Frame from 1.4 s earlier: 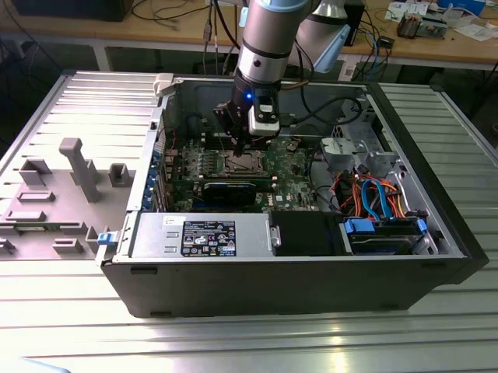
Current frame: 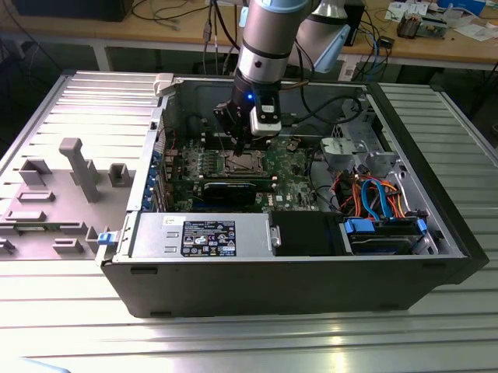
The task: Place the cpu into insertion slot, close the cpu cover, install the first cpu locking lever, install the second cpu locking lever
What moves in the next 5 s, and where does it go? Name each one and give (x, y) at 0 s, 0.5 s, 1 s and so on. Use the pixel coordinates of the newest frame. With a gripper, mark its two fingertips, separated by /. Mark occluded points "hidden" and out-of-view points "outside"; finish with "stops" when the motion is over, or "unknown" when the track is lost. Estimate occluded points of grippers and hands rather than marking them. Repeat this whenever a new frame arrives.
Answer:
gripper: (240, 153)/(239, 153) (240, 153)/(239, 153) (240, 153)/(239, 153) (240, 153)/(239, 153) (242, 154)/(242, 154) (247, 155)/(247, 155) (251, 155)/(251, 155) stops

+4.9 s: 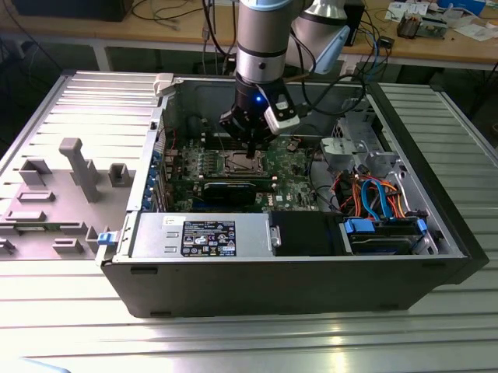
gripper: (251, 156)/(251, 156) (251, 156)/(251, 156) (251, 156)/(251, 156) (251, 156)/(251, 156) (250, 155)/(250, 155) (249, 154)/(248, 154) (247, 153)/(247, 153) (246, 153)/(245, 153) (244, 153)/(244, 153) (242, 153)/(241, 153) (240, 153)/(239, 153)

